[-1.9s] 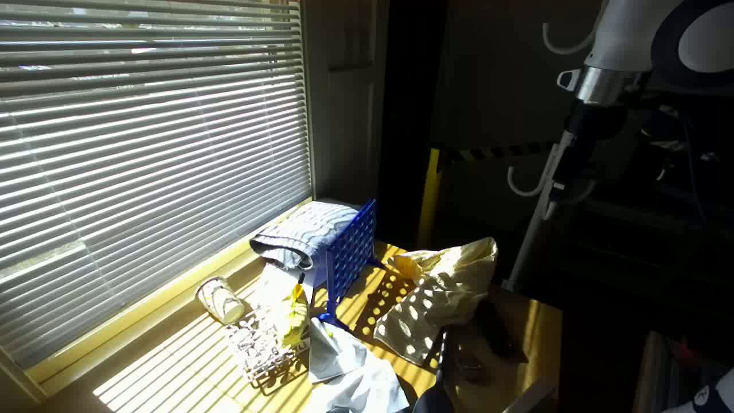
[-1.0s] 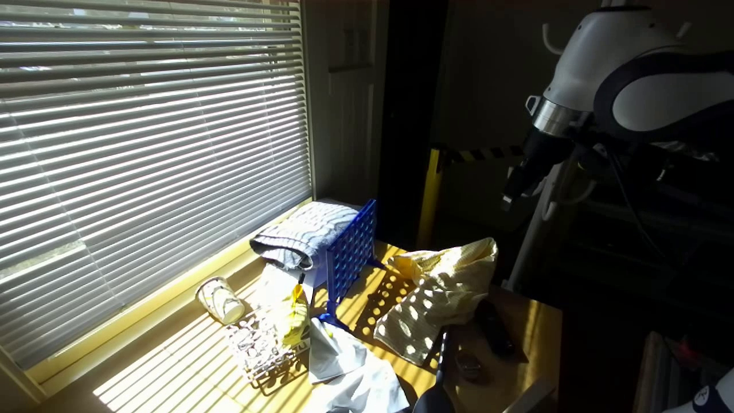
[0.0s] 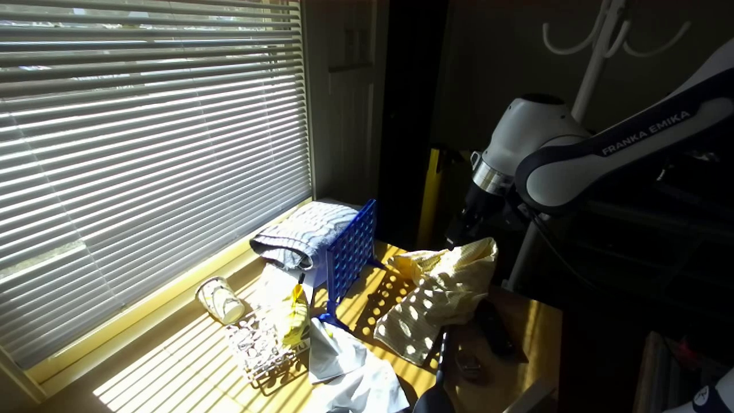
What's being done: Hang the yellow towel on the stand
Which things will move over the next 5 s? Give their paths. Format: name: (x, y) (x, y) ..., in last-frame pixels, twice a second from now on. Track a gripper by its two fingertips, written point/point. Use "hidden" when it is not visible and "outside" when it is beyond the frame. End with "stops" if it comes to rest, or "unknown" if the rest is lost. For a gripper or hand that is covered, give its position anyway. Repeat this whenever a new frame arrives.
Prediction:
black robot gripper: (448, 248)/(448, 235) (440, 257)/(438, 245) (429, 275)/(426, 261) (423, 277)/(419, 264) (419, 280)/(415, 266) (417, 292)/(412, 278) (418, 302)/(413, 287) (418, 311)/(414, 295) (413, 309)/(409, 293) (410, 311)/(406, 295) (409, 320)/(405, 303)

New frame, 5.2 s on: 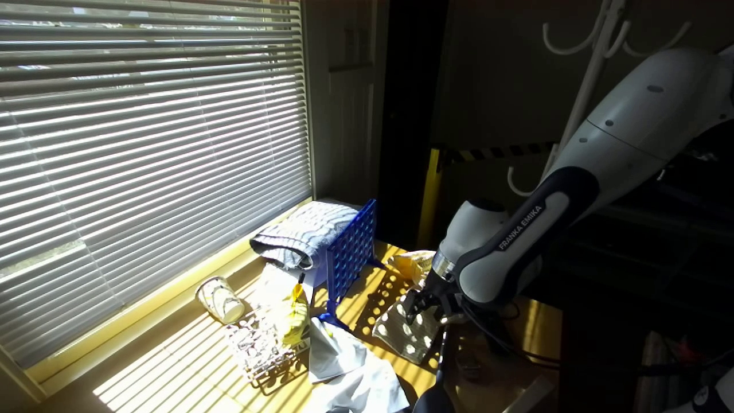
yellow towel: (437, 296) (437, 297) (436, 297) (435, 295) (432, 290) (431, 280) (435, 257) (439, 231) (446, 205) (456, 180) (462, 164)
black robot gripper: (408, 324)/(405, 306) (411, 330)/(409, 312) (416, 329)/(414, 320) (420, 324)/(418, 320) (412, 305)/(410, 302) (417, 274)/(416, 271) (428, 231)/(426, 227) (439, 185)/(438, 182) (458, 140)/(457, 137) (480, 95)/(479, 92) (494, 68)/(493, 64)

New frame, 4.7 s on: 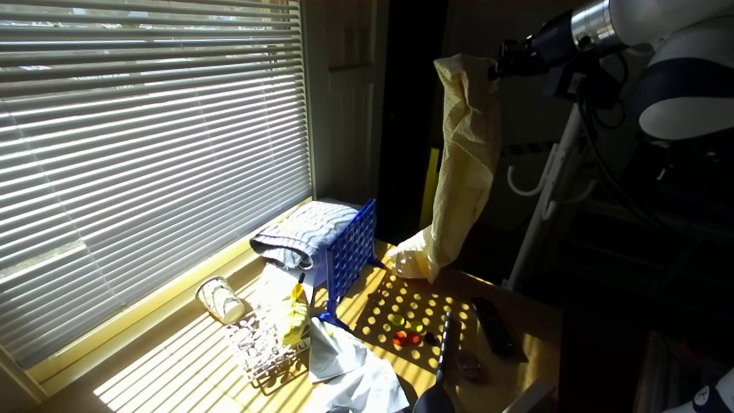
yellow towel: (460, 168) (464, 161) (468, 155) (475, 147) (495, 130) (515, 112) (555, 104) (577, 103) (582, 106) (578, 106) (574, 106)
black robot gripper: (491, 75)/(490, 71) (497, 62)/(496, 58) (504, 49)/(503, 46) (509, 39)/(508, 36) outside outside outside outside outside outside outside

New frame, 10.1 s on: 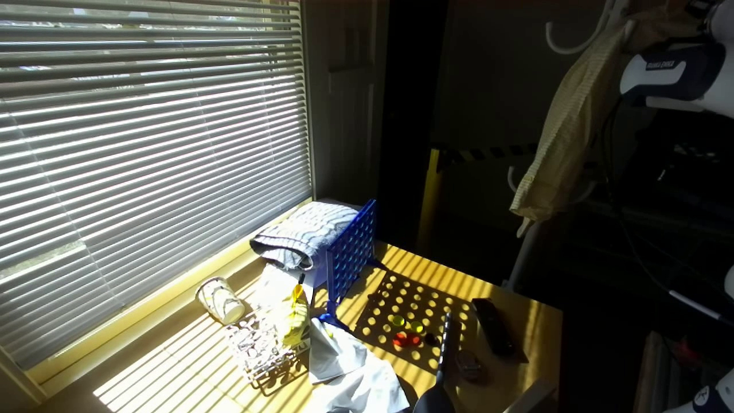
yellow towel: (584, 111) (581, 119) (579, 122) (578, 125) stops
black robot gripper: (682, 11)/(684, 8) (664, 33)/(665, 30) (657, 47)/(658, 44) (651, 61)/(652, 58) (642, 78)/(643, 74) (628, 97)/(629, 93) (624, 103)/(625, 99) (620, 106)/(623, 103) (616, 109)/(624, 104) (613, 110)/(626, 104) (610, 108)/(626, 102)

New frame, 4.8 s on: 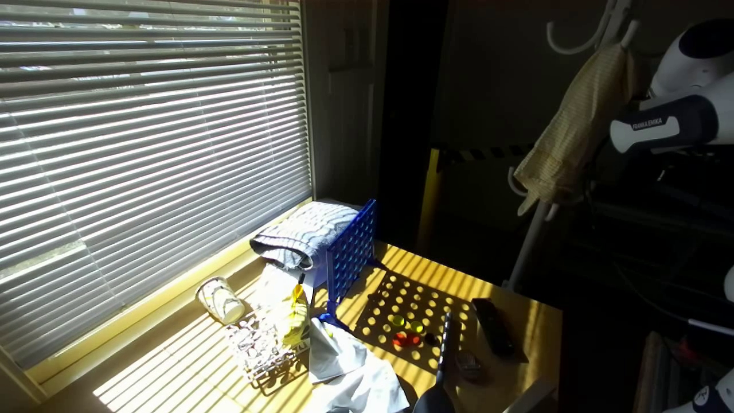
black robot gripper: (611, 110)/(627, 103) (608, 106)/(624, 99) (604, 101)/(620, 95) (599, 97)/(615, 92) (589, 96)/(604, 90) (579, 94)/(594, 89) (567, 95)/(581, 90) (549, 106)/(562, 100) (532, 122)/(545, 115) (519, 136)/(531, 129) (508, 153)/(519, 145)

